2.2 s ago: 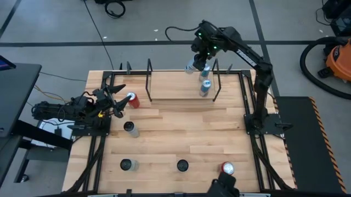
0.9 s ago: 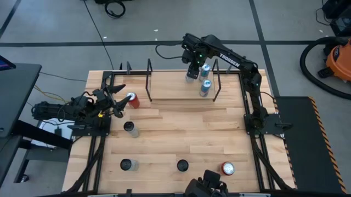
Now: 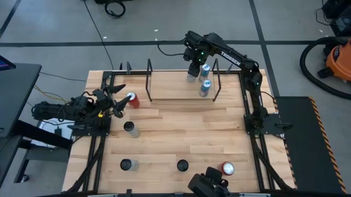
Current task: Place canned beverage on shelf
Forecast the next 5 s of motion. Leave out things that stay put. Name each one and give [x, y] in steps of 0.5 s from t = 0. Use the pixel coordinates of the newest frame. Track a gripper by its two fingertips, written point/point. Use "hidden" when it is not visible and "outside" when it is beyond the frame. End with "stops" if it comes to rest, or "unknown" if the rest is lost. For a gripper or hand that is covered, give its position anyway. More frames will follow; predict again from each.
robot's right gripper: [192, 73]/[196, 65] [191, 74]/[194, 66] [190, 73]/[193, 65] [190, 74]/[194, 64] [192, 70]/[197, 61] [191, 76]/[197, 68] [187, 90]/[194, 81] [200, 96]/[208, 86] [200, 101]/[208, 92] [198, 100]/[207, 92] [198, 98]/[206, 91]

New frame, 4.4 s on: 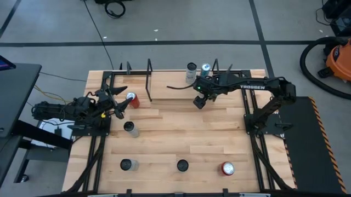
clear bottle with black cap: [183, 165] [183, 165] [183, 165] [183, 165] [183, 165] [183, 165] [183, 165] [183, 166] [183, 167] [183, 166] [179, 152]
robot's right gripper: [198, 101]/[206, 93] [198, 98]/[206, 90] [195, 106]/[202, 98] [188, 130]/[188, 118] [185, 149]/[179, 135] [188, 166]/[178, 154] [189, 171]/[179, 160] [187, 173]/[177, 162] [186, 175]/[178, 166] [186, 174]/[178, 166] [181, 165]/[174, 156]

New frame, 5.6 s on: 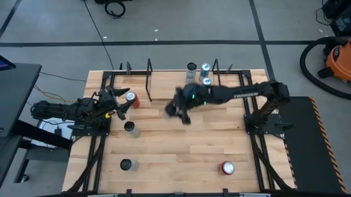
clear bottle with black cap: [169, 112] [171, 72] [176, 68] [175, 74] stops
robot's right gripper: [169, 116]/[167, 105] [169, 74]/[172, 64] [173, 67]/[176, 59] [172, 73]/[175, 66] [172, 74]/[175, 67] [173, 75]/[176, 67] [173, 74]/[176, 66] [172, 72]/[175, 64] [170, 68]/[174, 59] [176, 73]/[177, 62] [184, 78]/[185, 67]

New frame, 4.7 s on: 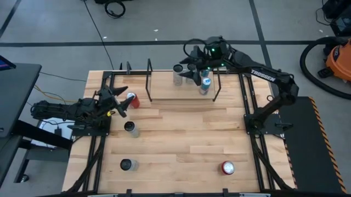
red soda can: [133, 100] [133, 100] [133, 100] [133, 100] [133, 100] [133, 100] [134, 100] [136, 100] [137, 100] [137, 99] [141, 100]
robot's left gripper: [128, 87]/[135, 96] [130, 89]/[135, 98] [127, 90]/[136, 92] [129, 91]/[138, 92] [125, 93]/[135, 93] [127, 96]/[138, 96] [128, 96]/[138, 97] [130, 96]/[138, 98] [131, 93]/[139, 96] [132, 88]/[140, 91] [134, 90]/[141, 93]
robot's right gripper: [179, 75]/[180, 64] [186, 81]/[186, 70] [186, 81]/[186, 70] [188, 83]/[188, 72] [188, 83]/[188, 72] [189, 84]/[188, 73] [190, 85]/[190, 74] stops

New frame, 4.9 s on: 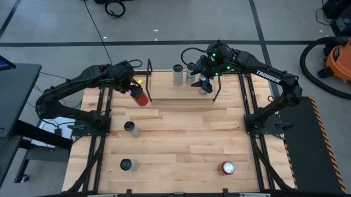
red soda can: [140, 98] [144, 107] [149, 111] [151, 112] [152, 113] [152, 114] [152, 113] [150, 114] [147, 114] stops
robot's left gripper: [133, 88]/[141, 92] [139, 98]/[147, 102] [146, 103]/[153, 107] [146, 104]/[153, 109] [147, 105]/[154, 110] [147, 105]/[154, 110] [147, 104]/[154, 110] [146, 105]/[152, 111] [145, 106]/[151, 112] stops

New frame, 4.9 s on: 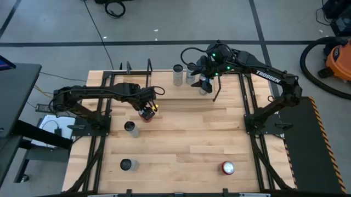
robot's left gripper: [143, 107]/[149, 114] [144, 109]/[149, 116] [146, 108]/[151, 116] [145, 108]/[151, 115] [146, 108]/[152, 115] [146, 110]/[151, 118] [143, 111]/[149, 119] [142, 115]/[147, 123] [142, 114]/[147, 123] [142, 114]/[146, 122] [143, 107]/[147, 114]

